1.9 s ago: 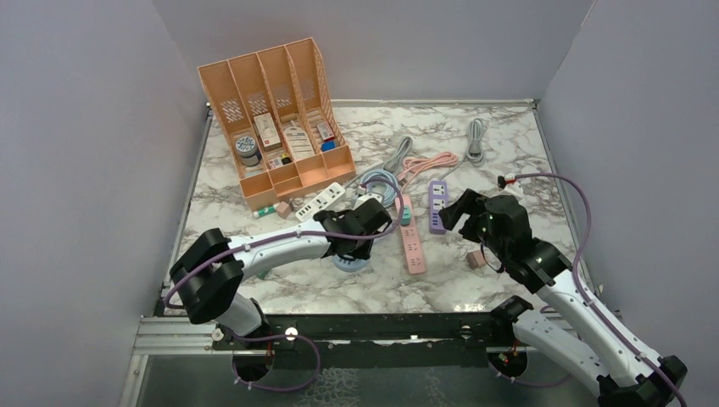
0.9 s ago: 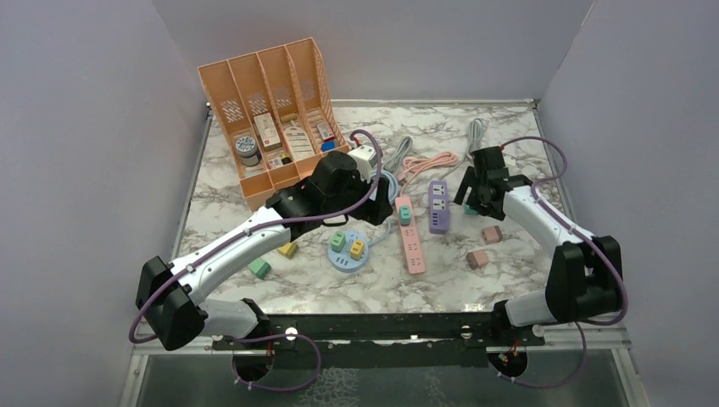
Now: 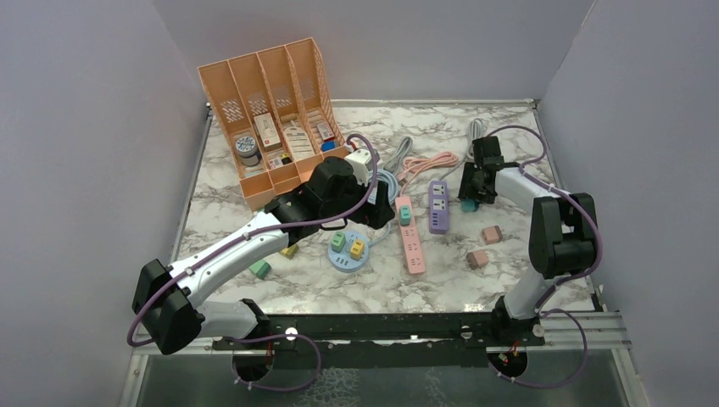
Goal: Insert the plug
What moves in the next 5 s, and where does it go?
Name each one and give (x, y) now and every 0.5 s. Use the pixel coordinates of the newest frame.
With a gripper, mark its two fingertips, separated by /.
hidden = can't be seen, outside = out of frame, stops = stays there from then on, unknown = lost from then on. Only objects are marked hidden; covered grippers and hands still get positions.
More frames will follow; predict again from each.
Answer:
teal plug: (469, 205) (449, 195) (440, 205) (430, 216) (429, 215) (428, 217) hidden hidden hidden hidden hidden
robot's left gripper: (369, 202)/(394, 214) (386, 194)/(404, 214) (429, 205)/(434, 235) (439, 210)/(441, 228) (437, 210)/(439, 226) (430, 213)/(433, 228) (436, 212)/(439, 227) (435, 220)/(438, 234) (435, 222)/(438, 236) (438, 218)/(442, 232) (422, 194)/(434, 216)
robot's right gripper: (463, 198)/(477, 201) (444, 186)/(456, 190) (428, 215)/(430, 226) (431, 208)/(430, 219) (431, 205)/(429, 221) (432, 207)/(444, 213) (433, 214)/(445, 217) (436, 221)/(444, 225) (436, 223)/(446, 227) (435, 221)/(441, 223) (440, 213)/(445, 213)

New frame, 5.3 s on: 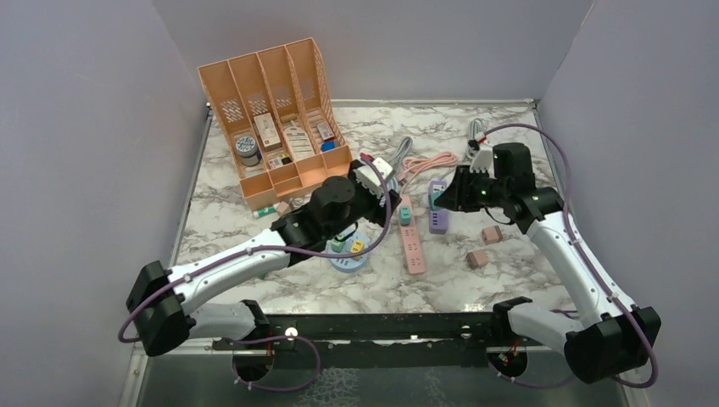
teal plug: (436, 199) (418, 226) (410, 230) (409, 230) (408, 229) (408, 229) (408, 229) (408, 229) (408, 229) (408, 229) hidden
robot's left gripper: (379, 181)/(401, 199) (332, 206)/(360, 214) (327, 213)/(356, 219) (325, 210)/(355, 216) (323, 207)/(353, 212) (321, 208)/(350, 213) (318, 208)/(348, 212) (320, 206)/(350, 211) (331, 208)/(360, 214) (340, 212)/(367, 220) (359, 216)/(386, 226)
robot's right gripper: (437, 202)/(443, 202) (415, 231)/(421, 230) (408, 229)/(415, 228) (407, 229)/(415, 228) (405, 230)/(413, 230) (404, 235)/(412, 234) (402, 233)/(421, 232) (440, 214)/(467, 224) (469, 245)/(494, 265) (469, 252)/(483, 265) (460, 239)/(471, 249)

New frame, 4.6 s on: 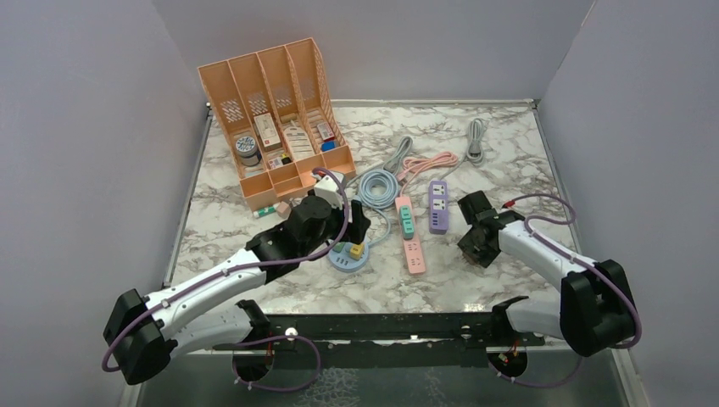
pink plug: hidden hidden (448, 225) hidden hidden (426, 196) (429, 210) (431, 215) (428, 215) (421, 231) (413, 247)
robot's left gripper: (343, 213)/(370, 221) (372, 214)/(398, 225) (419, 204)/(442, 216) (430, 199)/(446, 205) (434, 198)/(442, 201) (422, 201)/(428, 205) (427, 213)/(428, 221) (428, 217)/(426, 225) (416, 205)/(421, 225) (341, 187)/(371, 193) (311, 184)/(343, 186)
robot's right gripper: (468, 251)/(479, 260) (455, 233)/(465, 243) (440, 208)/(446, 220) (435, 194)/(439, 206) (431, 191)/(436, 207) (443, 189)/(460, 201) (434, 204)/(447, 191) (428, 227)/(429, 216) (425, 219)/(426, 213) (417, 227)/(423, 227) (408, 245)/(416, 244)

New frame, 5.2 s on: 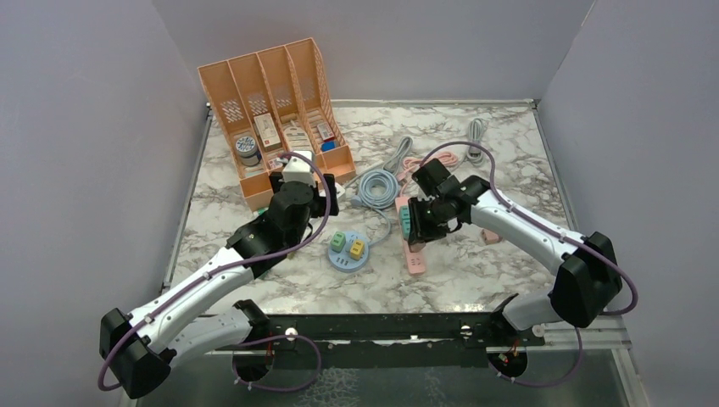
robot's left gripper: (301, 186)/(334, 188) (298, 185)/(331, 187) (298, 185)/(331, 187) (298, 185)/(331, 187) (297, 185)/(331, 187) (297, 187)/(330, 189) (296, 187)/(329, 189) (295, 187)/(328, 189) (297, 186)/(330, 188) (317, 183)/(349, 191) (329, 187)/(358, 197)
robot's right gripper: (411, 242)/(419, 242) (411, 241)/(420, 241) (411, 243)/(420, 242) (410, 243)/(419, 242) (412, 241)/(421, 241) (409, 243)/(418, 242) (407, 247)/(416, 246) (406, 245)/(415, 244) (415, 215)/(441, 221) (482, 218)/(504, 233) (482, 226)/(499, 239)

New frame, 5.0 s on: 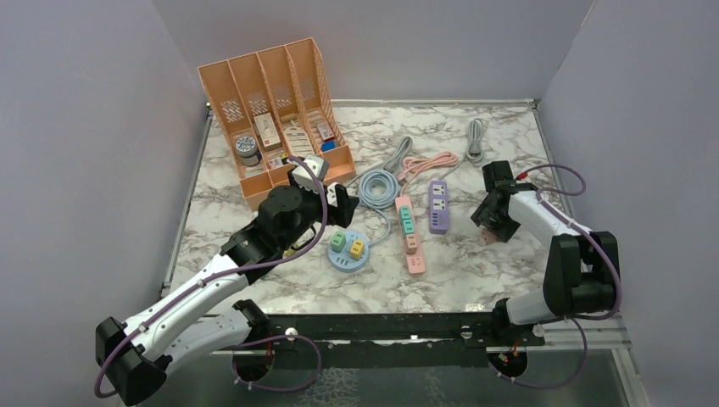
pink plug: (491, 235) (489, 230) hidden hidden (434, 182) (422, 183) (415, 191) (415, 195) (415, 192) (414, 174) (411, 170)
robot's left gripper: (328, 187)/(358, 197) (330, 188)/(359, 198) (333, 190)/(362, 200) (336, 191)/(365, 202) (365, 178)/(392, 183) (390, 192)/(412, 189) (404, 188)/(419, 185) (412, 192)/(418, 191) (406, 184)/(410, 185) (407, 164)/(409, 164) (405, 161)/(407, 162)
robot's right gripper: (482, 225)/(499, 238) (483, 225)/(495, 234) (479, 225)/(497, 235) (476, 219)/(490, 225) (436, 194)/(449, 193) (414, 196)/(422, 184) (412, 203)/(419, 189) (413, 208)/(418, 193) (421, 198)/(434, 182) (416, 168)/(418, 167) (413, 168)/(412, 168)

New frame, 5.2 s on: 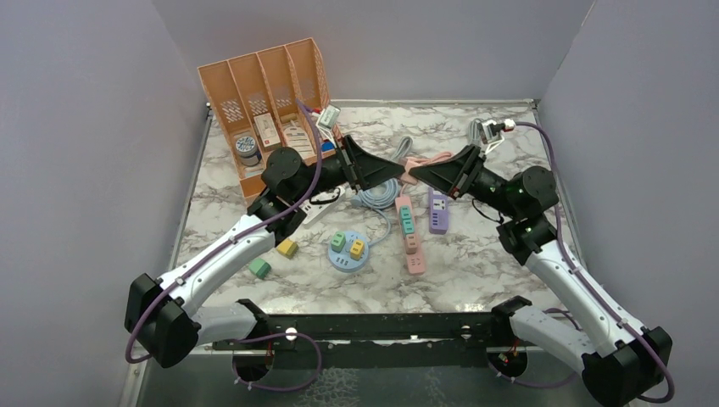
pink plug: (410, 171) (423, 198) (438, 244) (428, 264) (419, 262) (418, 261) stops
robot's left gripper: (401, 164)/(404, 165) (335, 184)/(359, 181) (309, 201)/(336, 198) (305, 199)/(333, 197) (302, 199)/(330, 197) (302, 199)/(330, 197) (302, 199)/(330, 197) (294, 185)/(324, 184) (294, 185)/(324, 184) (294, 186)/(325, 185) (285, 216)/(316, 207)
robot's right gripper: (411, 170)/(410, 170) (428, 198)/(435, 198) (440, 245)/(448, 246) (423, 267)/(431, 266) (417, 254)/(425, 253) (416, 254)/(424, 252) (415, 254)/(423, 253) (411, 256)/(420, 254) (410, 259)/(419, 258) (408, 258)/(418, 257) (395, 236)/(418, 236)

